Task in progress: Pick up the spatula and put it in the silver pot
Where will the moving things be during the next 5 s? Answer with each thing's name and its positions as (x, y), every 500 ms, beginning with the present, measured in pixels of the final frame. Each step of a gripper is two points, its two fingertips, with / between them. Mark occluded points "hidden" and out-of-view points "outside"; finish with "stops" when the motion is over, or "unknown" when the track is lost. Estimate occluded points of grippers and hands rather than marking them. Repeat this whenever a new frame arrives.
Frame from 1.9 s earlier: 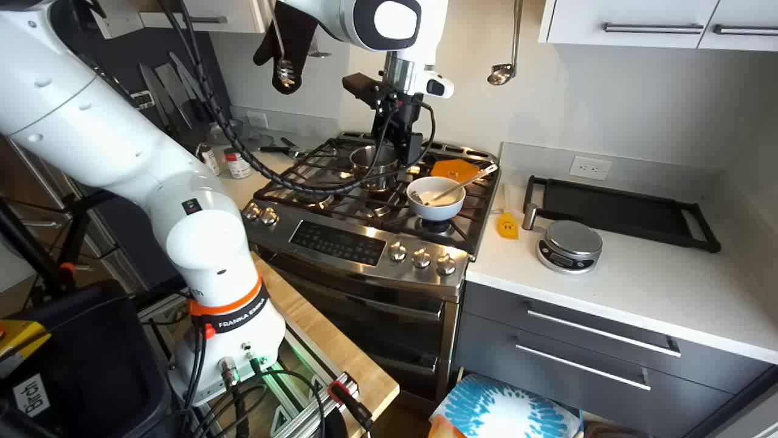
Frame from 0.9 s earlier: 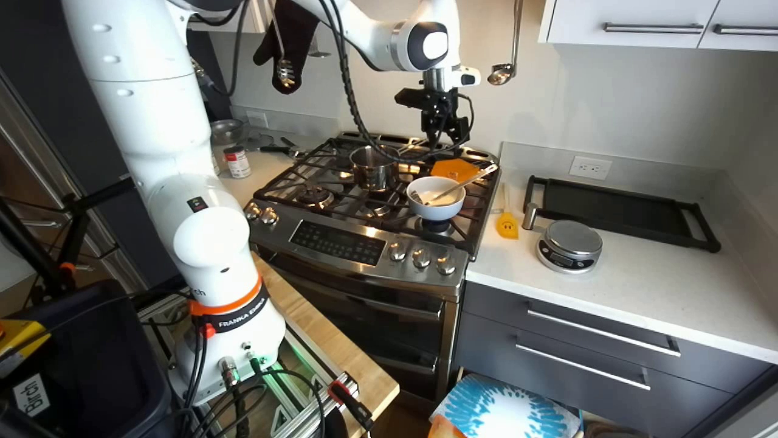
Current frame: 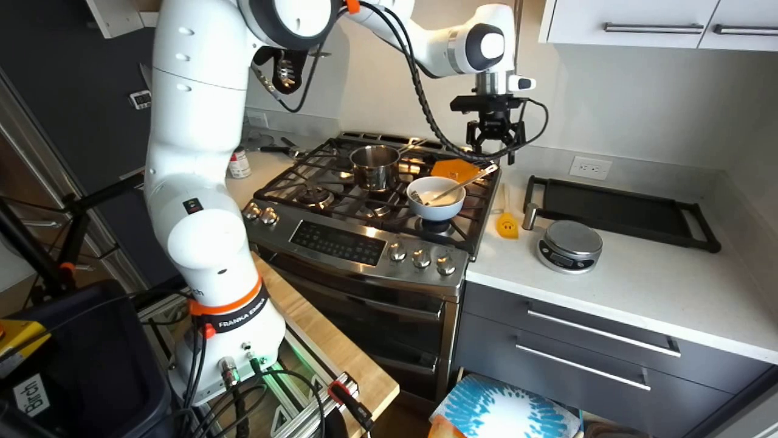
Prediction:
gripper: (510, 163)/(480, 160) (548, 191)/(514, 193) (543, 197)/(508, 197) (537, 217)/(503, 213) (528, 210)/(496, 206) (508, 197)/(480, 190) (512, 193)/(485, 188) (508, 193)/(482, 190) (516, 186)/(490, 184) (513, 200)/(493, 198) (517, 200)/(497, 198)

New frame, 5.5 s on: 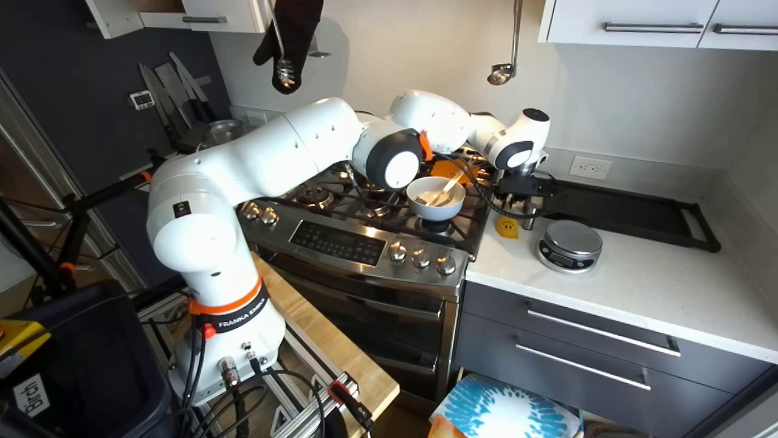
yellow spatula with wooden handle: (507, 215) (516, 211) (525, 208) (534, 204) (514, 194) (466, 153) (464, 155) (443, 143) (394, 142) (376, 142) (369, 139)
gripper: (510, 208)/(504, 208) (518, 196)/(512, 196) (533, 191)/(527, 190) (525, 197)/(519, 195) (504, 185)/(499, 183) (454, 140)/(450, 138) (456, 144)/(451, 142) (433, 133)/(428, 132) (386, 127)/(381, 128) (368, 132)/(363, 133) (358, 127)/(353, 128)

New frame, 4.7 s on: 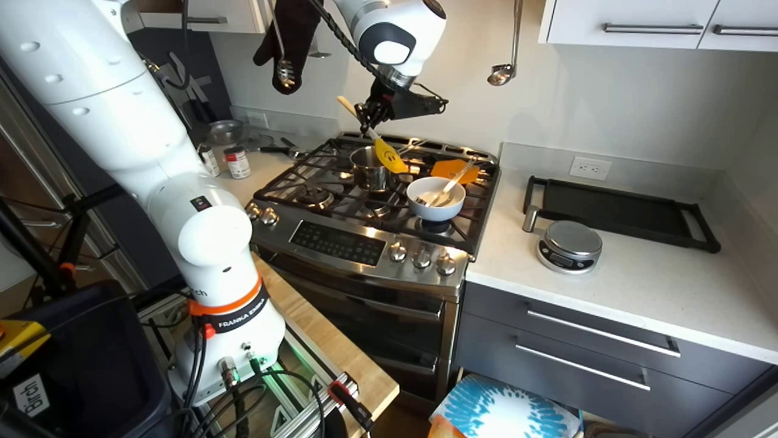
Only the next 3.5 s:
yellow spatula with wooden handle: (378, 142) (361, 135) (348, 130) (358, 135) (368, 140) (371, 148) stops
gripper: (368, 132)/(363, 133) (347, 119)/(342, 120) (341, 119)/(337, 120) (355, 121)/(351, 122) (365, 130)/(361, 131) (370, 138)/(366, 138) (374, 140)/(365, 141) (383, 122)/(362, 126)

